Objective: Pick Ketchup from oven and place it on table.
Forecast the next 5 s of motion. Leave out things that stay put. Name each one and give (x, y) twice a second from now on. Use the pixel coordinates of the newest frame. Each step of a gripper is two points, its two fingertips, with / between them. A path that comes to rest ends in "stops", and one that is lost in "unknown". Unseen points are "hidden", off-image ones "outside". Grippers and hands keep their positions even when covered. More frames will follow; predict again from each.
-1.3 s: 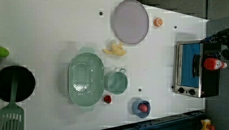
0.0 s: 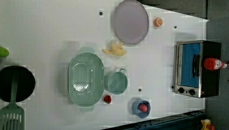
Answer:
red ketchup bottle: (214, 64) (214, 64) (214, 64) (214, 64) (219, 62) hidden (197, 42) (176, 57) (160, 70) (155, 76) (155, 76)
black robot gripper: outside (221, 56)/(226, 75) (215, 57)/(219, 73) (205, 59)/(207, 70) (209, 57)/(210, 68) outside (185, 43)/(191, 55) (166, 58)/(172, 67) (155, 63)/(162, 73) (161, 54)/(171, 67) (188, 48)/(197, 63)

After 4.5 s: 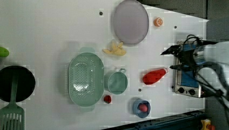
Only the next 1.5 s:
black robot gripper: (160, 55)/(170, 67) (187, 48)/(196, 64) (211, 42)/(219, 61) (200, 47)/(210, 65)

